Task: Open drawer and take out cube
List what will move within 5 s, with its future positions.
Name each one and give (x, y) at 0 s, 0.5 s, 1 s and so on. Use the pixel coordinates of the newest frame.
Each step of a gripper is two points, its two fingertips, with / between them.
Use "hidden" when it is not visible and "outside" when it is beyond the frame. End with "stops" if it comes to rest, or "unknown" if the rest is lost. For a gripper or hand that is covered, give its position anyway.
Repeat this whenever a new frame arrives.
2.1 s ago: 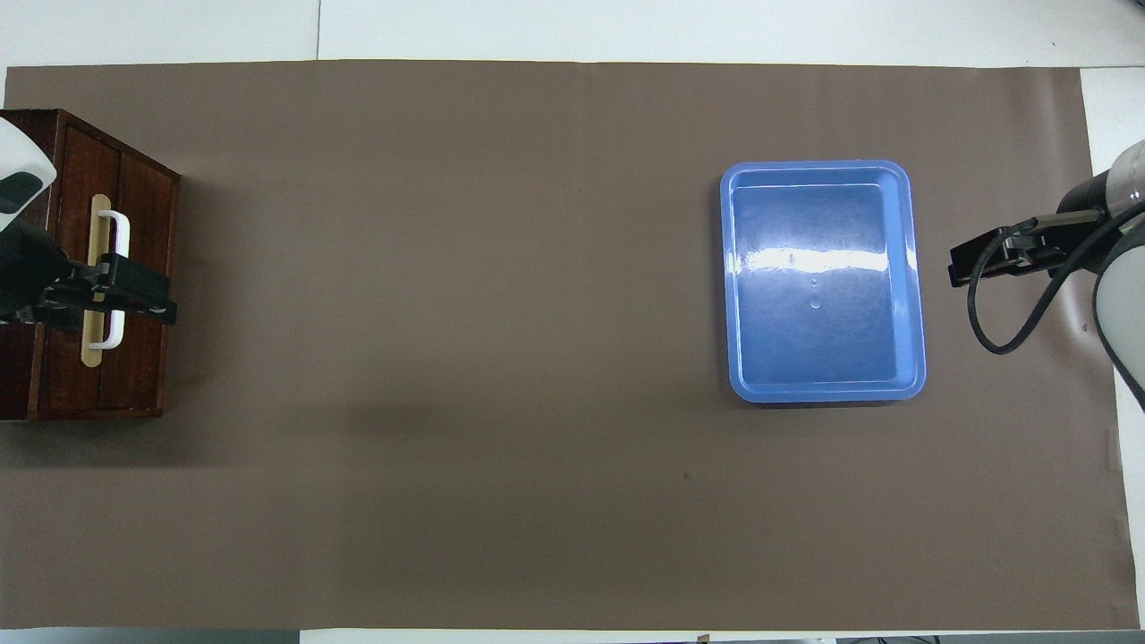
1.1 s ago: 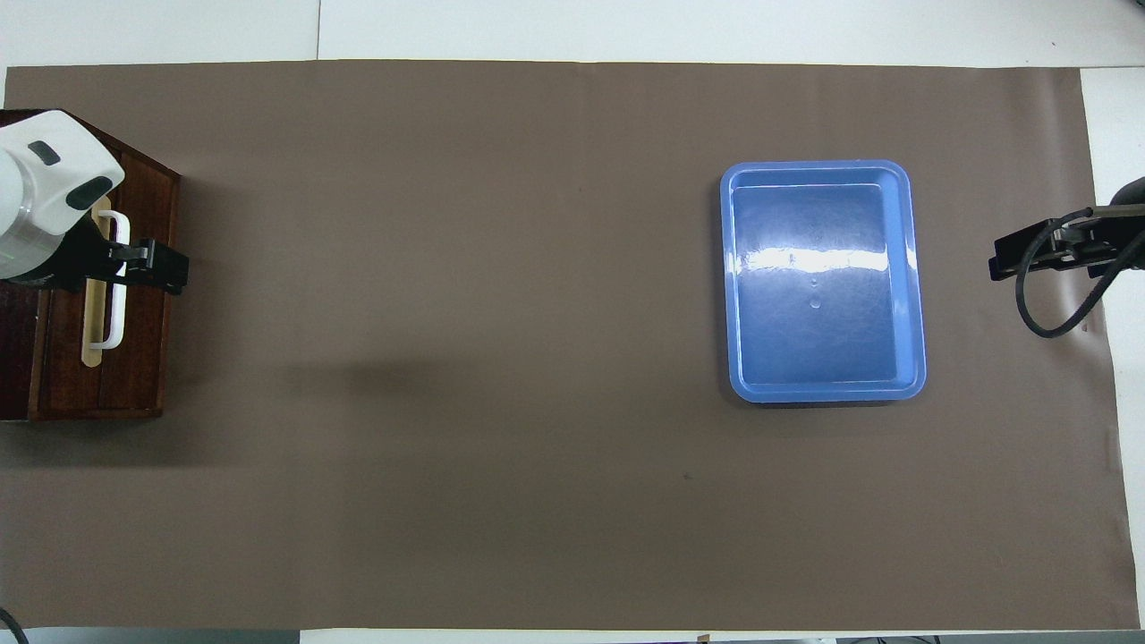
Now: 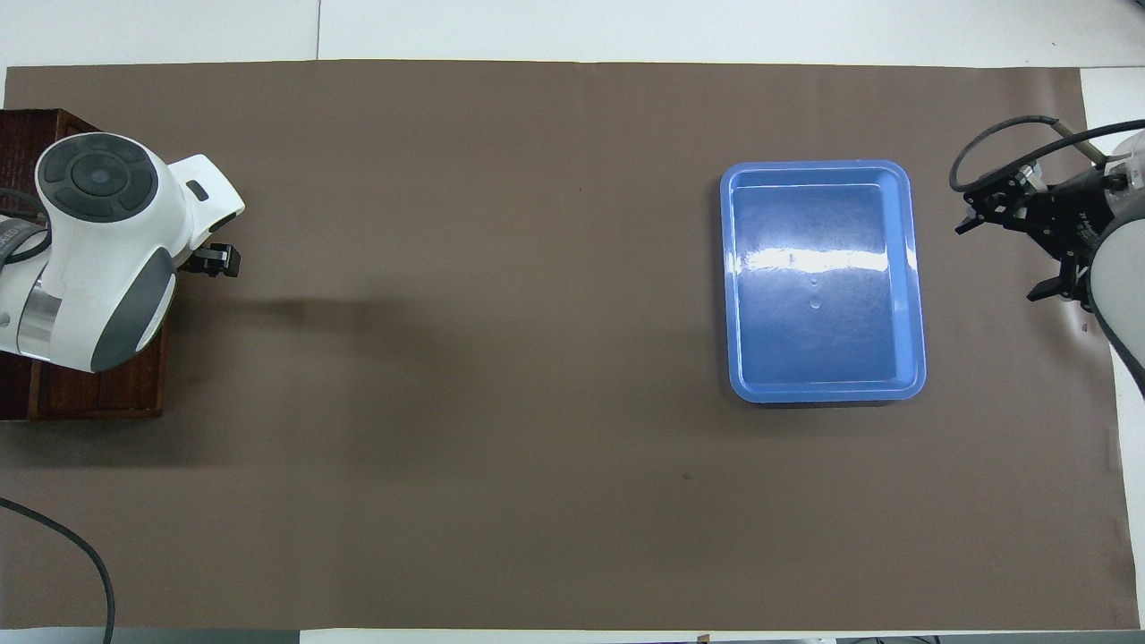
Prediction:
wooden drawer with white handle: (39, 274) (39, 274) (39, 274) (60, 274) (110, 274) (138, 274) stops
robot's left gripper: (207, 267)/(123, 255) (191, 260)/(108, 249) (184, 253)/(101, 242) (211, 247)/(131, 244) (290, 247)/(214, 249) (317, 253)/(242, 256) (317, 246)/(241, 252) (299, 222)/(217, 239) (126, 182)/(75, 251) (112, 225)/(104, 301) (96, 243)/(104, 317)
robot's right gripper: (1035, 288)/(966, 228) (929, 297)/(896, 220) (850, 283)/(836, 204) (780, 267)/(770, 189) (714, 261)/(701, 189) (680, 265)/(667, 192) (671, 272)/(657, 199) (663, 269)/(652, 197) (657, 269)/(648, 197) (645, 260)/(641, 190) (639, 261)/(634, 190)

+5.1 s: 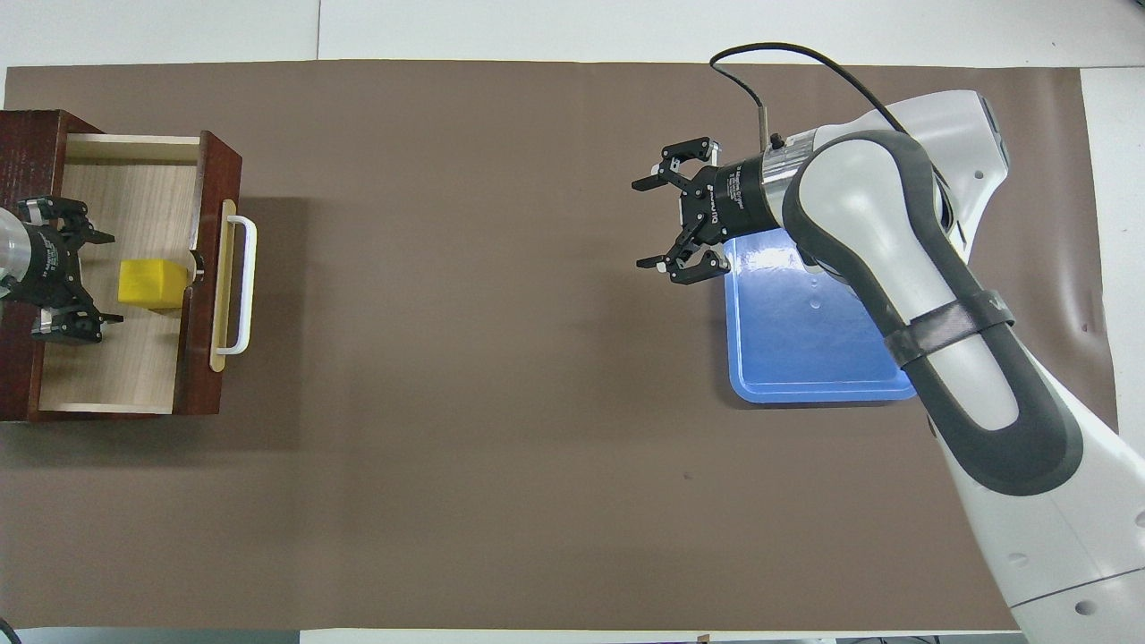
yellow cube: (152, 283) (152, 283) (152, 283) (152, 262) (230, 226) (384, 247) (405, 248) (422, 247) (427, 245) (431, 242) (438, 243)
robot's left gripper: (99, 240)/(109, 314) (116, 239)/(128, 312) (135, 255)/(143, 313) (125, 242)/(131, 285) (231, 201)/(237, 246) (363, 228)/(374, 273) (394, 231)/(407, 274) (400, 230)/(414, 273) (404, 228)/(418, 271) (406, 224)/(420, 267) (415, 226)/(429, 269)
robot's right gripper: (639, 261)/(634, 190) (638, 262)/(632, 190) (638, 263)/(632, 192) (638, 263)/(632, 193) (638, 264)/(632, 193) (639, 264)/(633, 193) (624, 270)/(617, 199) (585, 269)/(576, 197) (549, 265)/(534, 197) (529, 259)/(507, 191) (512, 260)/(491, 194)

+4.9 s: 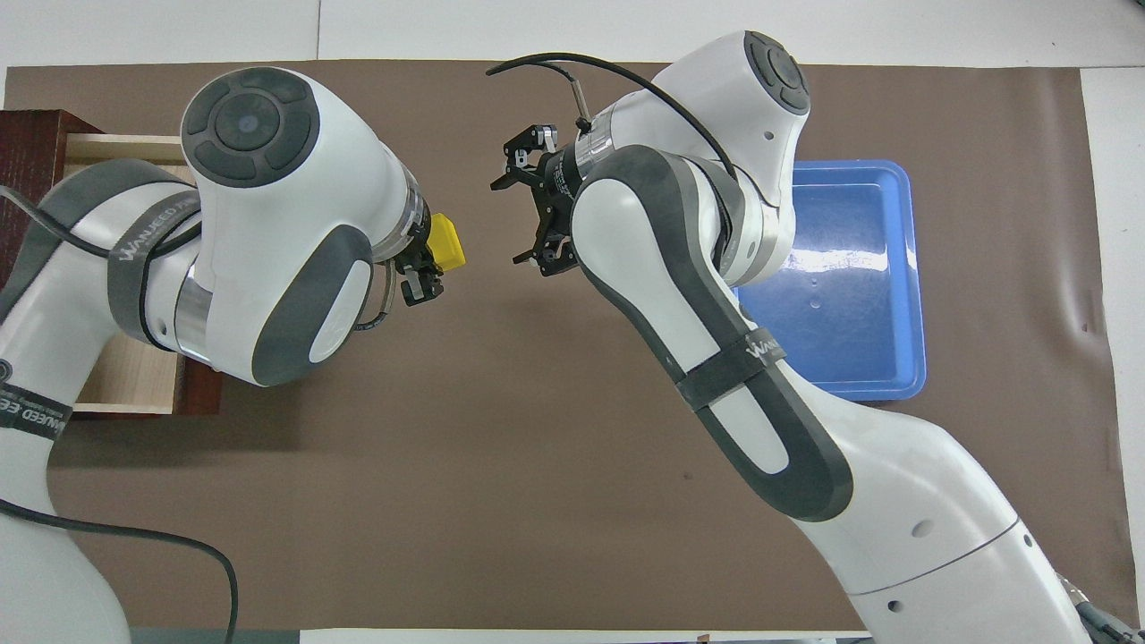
yellow cube: (438, 243) (438, 243) (440, 242) (442, 241) (446, 241) (447, 242) (445, 243) (446, 235) (473, 210) (576, 174) (739, 174)
robot's left gripper: (415, 226)/(429, 269) (415, 225)/(430, 268) (416, 224)/(430, 267) (418, 224)/(432, 267) (420, 225)/(434, 268) (423, 227)/(436, 270) (416, 213)/(438, 279) (411, 207)/(435, 282) (339, 186)/(354, 270) (303, 187)/(306, 274) (297, 193)/(289, 279)
robot's right gripper: (518, 255)/(497, 188) (498, 274)/(477, 208) (478, 276)/(457, 209) (466, 282)/(445, 215) (460, 274)/(443, 218) (458, 266)/(445, 222) (453, 269)/(440, 225) (450, 263)/(437, 219) (455, 258)/(442, 214) (598, 194)/(589, 149) (757, 189)/(754, 147)

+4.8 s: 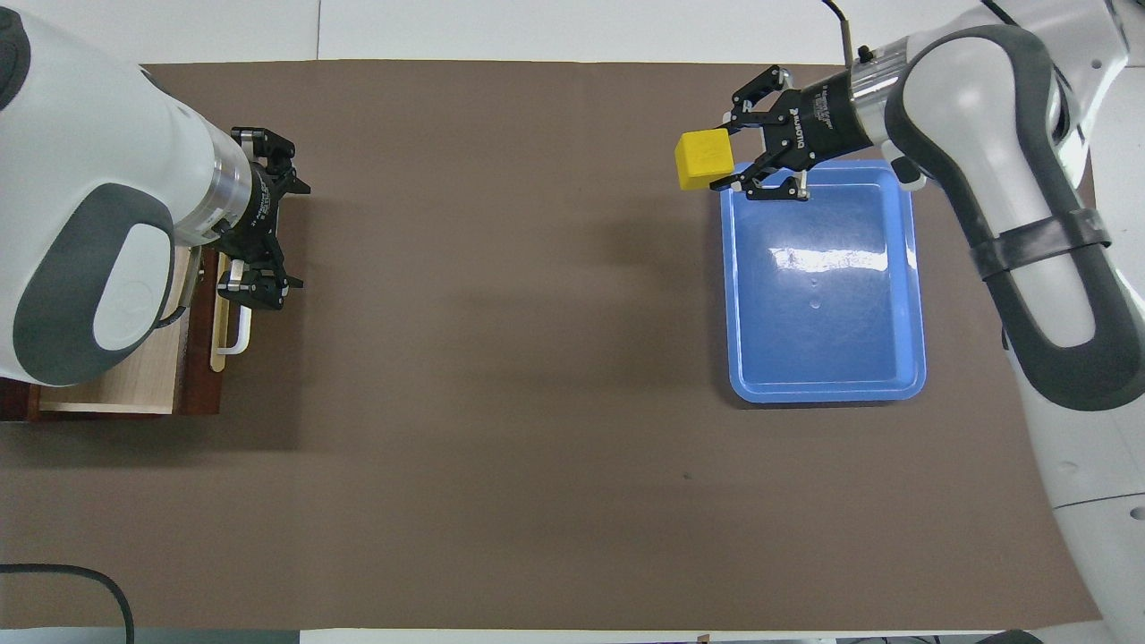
yellow cube: (705, 159) (802, 203) (829, 244) (825, 270) (815, 279) stops
robot's left gripper: (296, 193)/(290, 278) (298, 194)/(286, 280) (277, 214)/(241, 296) (247, 225)/(194, 301) (221, 244)/(146, 303) (186, 267)/(97, 308) (168, 269)/(75, 302) (177, 264)/(86, 292) (214, 242)/(136, 287) (252, 213)/(219, 281) (222, 217)/(200, 287)
robot's right gripper: (714, 183)/(709, 140) (808, 225)/(805, 186) (833, 268)/(832, 233) (827, 290)/(825, 255) (819, 299)/(815, 264) (812, 302)/(808, 266) (817, 309)/(812, 261) (861, 300)/(846, 234) (976, 305)/(924, 236) (1055, 286)/(967, 261) (1069, 274)/(977, 273)

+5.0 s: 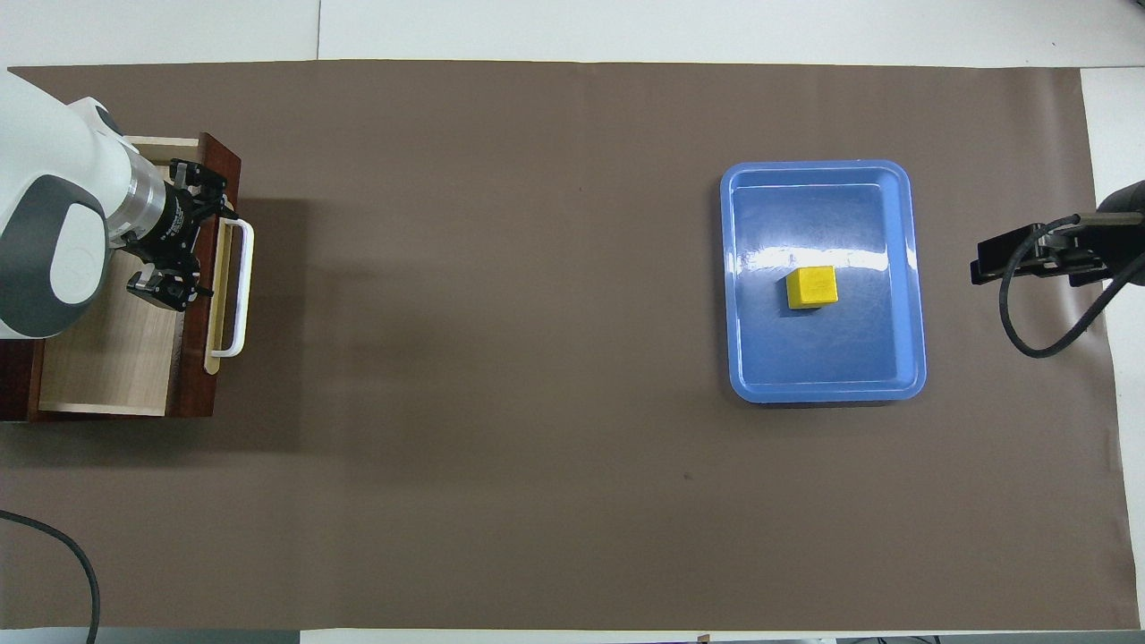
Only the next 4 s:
wooden drawer with white handle: (140, 276) (108, 274) (67, 274) (39, 274) stops
robot's left gripper: (224, 217)/(202, 287) (176, 210)/(161, 283) (114, 203)/(106, 277) (73, 207)/(64, 281) (84, 202)/(69, 278) (150, 222)/(96, 294) (152, 288)/(59, 324) (167, 305)/(70, 323) (173, 315)/(76, 328)

